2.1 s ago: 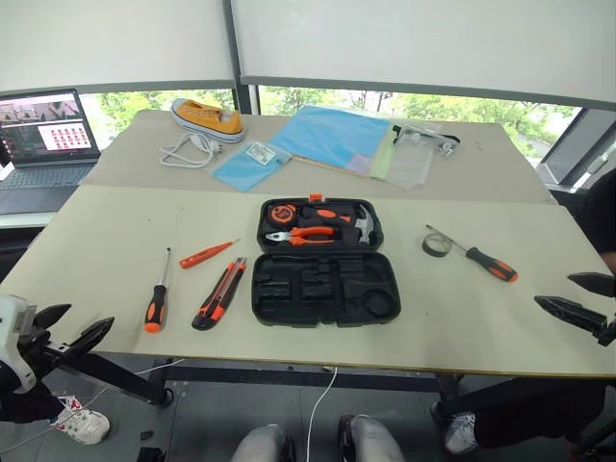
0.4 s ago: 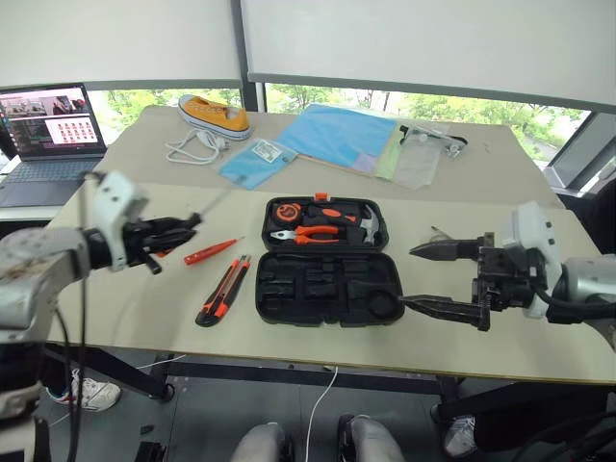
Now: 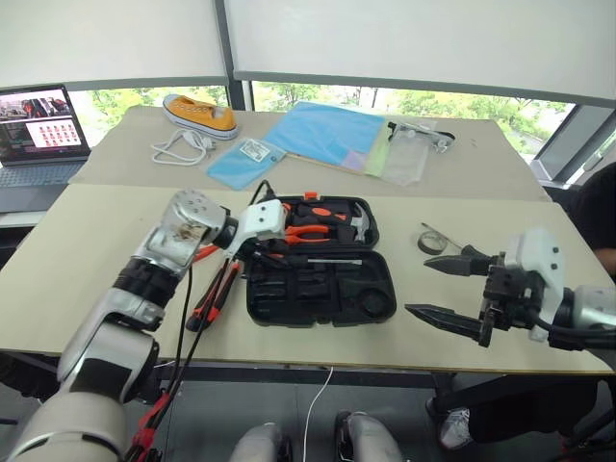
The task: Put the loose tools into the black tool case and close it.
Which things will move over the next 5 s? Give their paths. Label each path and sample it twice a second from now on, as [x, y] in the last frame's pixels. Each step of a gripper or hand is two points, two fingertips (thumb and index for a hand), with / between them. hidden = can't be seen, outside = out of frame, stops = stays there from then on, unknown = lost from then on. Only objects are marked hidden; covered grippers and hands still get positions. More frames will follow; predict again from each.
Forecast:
black and orange screwdriver: [305, 261] [308, 261] [308, 257] [312, 259] [308, 259] [303, 259] [296, 259] [290, 259] [300, 258] stops
black and orange screwdriver: [474, 255] [482, 257] [484, 258] [485, 259] [481, 257] [475, 254] [449, 242] [364, 216] [329, 255] [330, 259] [330, 263]
orange voltage tester pen: [202, 252] [210, 249] [212, 248] [213, 250] [208, 251] [203, 254] [196, 257] [190, 258] [200, 253] stops
orange and black utility knife: [214, 295] [222, 292] [224, 292] [227, 291] [222, 292] [216, 294] [210, 297] [204, 298] [213, 294] stops
roll of black tape: [432, 243] [441, 244] [444, 245] [444, 247] [439, 245] [435, 242] [427, 239] [419, 238] hidden hidden hidden
black tool case: [320, 262] [327, 261] [327, 258] [328, 259] [324, 258] [320, 258] [314, 257] stops
left gripper: [296, 259]/[294, 266] [299, 258]/[296, 266] [311, 253]/[307, 262] [313, 256]/[310, 261] [315, 251]/[311, 272] [317, 243]/[313, 285] [301, 243]/[299, 285] [262, 256]/[262, 296] [254, 249]/[259, 290] [257, 242]/[263, 282] [261, 235]/[267, 274]
right gripper: [423, 263]/[404, 306] [439, 267]/[417, 306] [436, 267]/[414, 307] [435, 267]/[411, 305] [454, 261]/[436, 290] [476, 252]/[467, 271] [467, 251]/[460, 265] [390, 224]/[387, 238] [354, 250]/[350, 265] [354, 255]/[350, 271] [353, 260]/[350, 277]
human hand on the left: outside [10, 188]/[25, 187] [13, 189]/[32, 187] [17, 189]/[35, 187] [10, 192]/[28, 191] [4, 195]/[20, 195] [2, 201]/[12, 201] [1, 204]/[9, 205] [6, 195]/[21, 196] stops

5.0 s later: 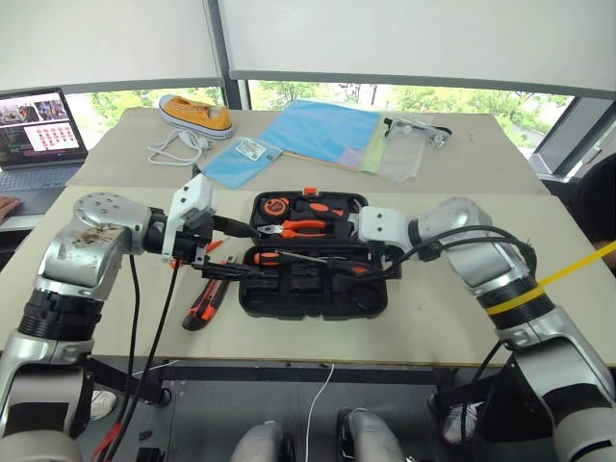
orange voltage tester pen: [196, 254] [196, 254] [196, 254] [196, 254] [194, 255] [194, 256] [193, 256] [195, 254] [198, 252] [199, 249] [213, 243]
left gripper: [261, 235]/[267, 274] [262, 235]/[267, 273] [262, 234]/[267, 272] [261, 233]/[266, 271] [259, 231]/[265, 269] [259, 231]/[264, 270] [260, 232]/[264, 270] [235, 235]/[244, 269] [206, 235]/[220, 265] [193, 234]/[207, 257] [212, 238]/[215, 248]
right gripper: [353, 260]/[350, 277] [351, 258]/[349, 275] [351, 256]/[350, 272] [354, 255]/[352, 272] [349, 257]/[346, 279] [337, 261]/[335, 276] [324, 266]/[324, 272] [333, 260]/[328, 277] [346, 252]/[335, 283] [363, 251]/[344, 291] [387, 268]/[363, 305]
human hand on the left: [3, 197]/[18, 198] [3, 196]/[18, 197] [3, 194]/[17, 196] [0, 186]/[7, 187] outside outside outside outside outside outside outside

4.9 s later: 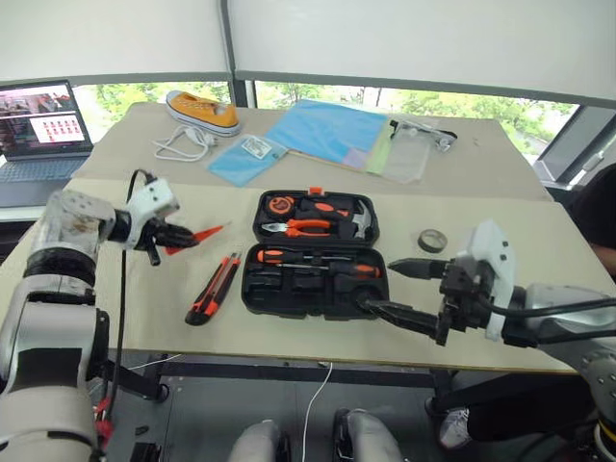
orange voltage tester pen: [195, 238] [283, 265] [289, 271] [293, 273] [294, 273] stops
roll of black tape: [432, 241] [436, 242] [438, 242] [439, 242] [442, 244] [441, 244] [443, 246] [441, 247] [439, 247] [441, 248] [444, 249]
black tool case: [316, 255] [320, 256] [321, 256] [322, 256] [325, 256] [324, 256] [327, 257] stops
left gripper: [194, 233]/[199, 243] [280, 257]/[278, 269] [285, 263]/[284, 275] [287, 258]/[283, 265] [289, 260]/[286, 265] [295, 263]/[292, 269] [297, 266]/[294, 272] [297, 267]/[294, 273] [239, 281]/[249, 295] [169, 297]/[198, 321] [202, 288]/[223, 307]
right gripper: [387, 267]/[363, 303] [387, 273]/[364, 311] [390, 275]/[365, 310] [390, 274]/[364, 308] [389, 275]/[363, 308] [388, 272]/[364, 305] [388, 272]/[362, 304] [385, 272]/[361, 302] [369, 268]/[349, 302] [346, 268]/[334, 308] [346, 275]/[334, 316]

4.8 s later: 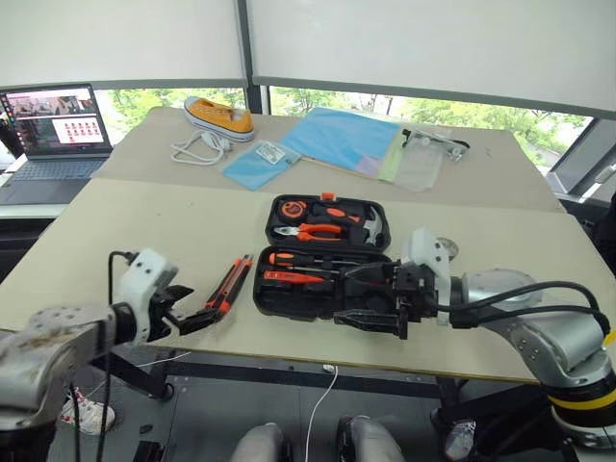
orange and black utility knife: [226, 291] [224, 283] [275, 287] [312, 300] [310, 303] [312, 304] [314, 301] [313, 302] [309, 302] stops
roll of black tape: [444, 248] [445, 249] [447, 250] [443, 248] [445, 249] [448, 250] [449, 252] [446, 249] [441, 246] [435, 245] [410, 269]
left gripper: [193, 290]/[220, 314] [215, 286]/[227, 296] [256, 287]/[260, 301] [288, 291]/[288, 310] [293, 270]/[282, 314] [301, 279]/[296, 294] [305, 292]/[301, 300] [299, 253]/[296, 273] [298, 239]/[292, 278] [295, 241]/[293, 286] [298, 250]/[294, 298]
right gripper: [343, 274]/[332, 315] [350, 275]/[337, 317] [361, 282]/[346, 324] [373, 290]/[354, 330] [378, 294]/[358, 333] [380, 290]/[359, 329] [382, 291]/[360, 329] [422, 271]/[397, 302] [437, 245]/[416, 272] [429, 240]/[419, 254] [405, 261]/[397, 278]

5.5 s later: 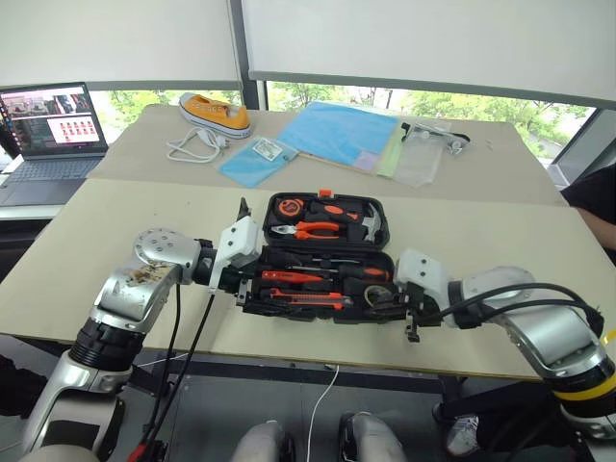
black and orange screwdriver: [309, 258] [309, 258] [311, 259] [306, 267] [306, 285] [307, 290] [306, 288] [301, 283] [309, 263] [311, 256] hidden
black and orange screwdriver: [343, 271] [343, 271] [344, 272] [341, 279] [341, 300] [343, 306] [342, 305] [336, 300] [344, 277] [346, 268] hidden
orange voltage tester pen: [295, 276] [295, 276] [296, 276] [293, 285] [289, 305] [288, 310] [287, 308] [284, 301] [295, 282] [298, 273] hidden
orange and black utility knife: [308, 299] [308, 299] [309, 300] [306, 310] [301, 333] [301, 339] [300, 337] [295, 329] [308, 306] [311, 295] hidden
roll of black tape: [379, 297] [378, 301] [378, 301] [378, 309] [378, 336] [380, 345] [378, 344] [370, 337] [380, 308] [380, 296] hidden
black tool case: [325, 258] [325, 258] [327, 258] [324, 265] [323, 285] [324, 291] [323, 289] [318, 283] [329, 253] [331, 248] [335, 269]
left gripper: [301, 260]/[294, 312] [296, 263]/[292, 312] [237, 262]/[236, 273] [246, 273]/[245, 277] [246, 296]/[244, 302] [250, 268]/[261, 279] [262, 237]/[279, 248] [266, 238]/[269, 243] [268, 219]/[269, 225] [263, 221]/[265, 226] [220, 228]/[232, 242]
right gripper: [376, 288]/[368, 312] [370, 293]/[361, 328] [405, 269]/[403, 279] [400, 279]/[399, 283] [400, 306]/[400, 311] [405, 276]/[392, 283] [400, 242]/[382, 250] [388, 247]/[385, 252] [395, 220]/[393, 226] [402, 224]/[399, 229] [417, 279]/[410, 291]

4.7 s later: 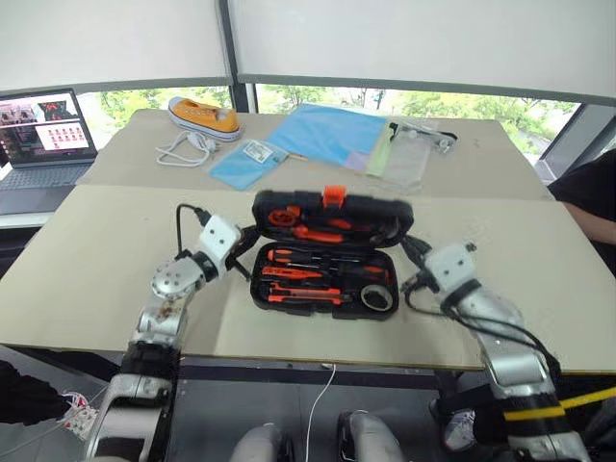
black tool case: [329, 254] [339, 279] [342, 281] [351, 282] [348, 282] [350, 282] [349, 282] [352, 283] [352, 282] [348, 280] [345, 278]
left gripper: [259, 228]/[262, 233] [193, 228]/[213, 247] [276, 231]/[278, 238] [294, 266]/[292, 269] [324, 270]/[322, 274] [328, 273]/[326, 277] [328, 274]/[326, 278] [332, 275]/[330, 279] stops
right gripper: [404, 236]/[400, 240] [425, 307]/[417, 325] [397, 321]/[394, 328] [413, 284]/[412, 288] [386, 302]/[385, 306] [387, 310]/[386, 314] [414, 293]/[414, 296] [389, 301]/[389, 305] [402, 319]/[401, 324] [403, 309]/[396, 318] [404, 299]/[391, 312]

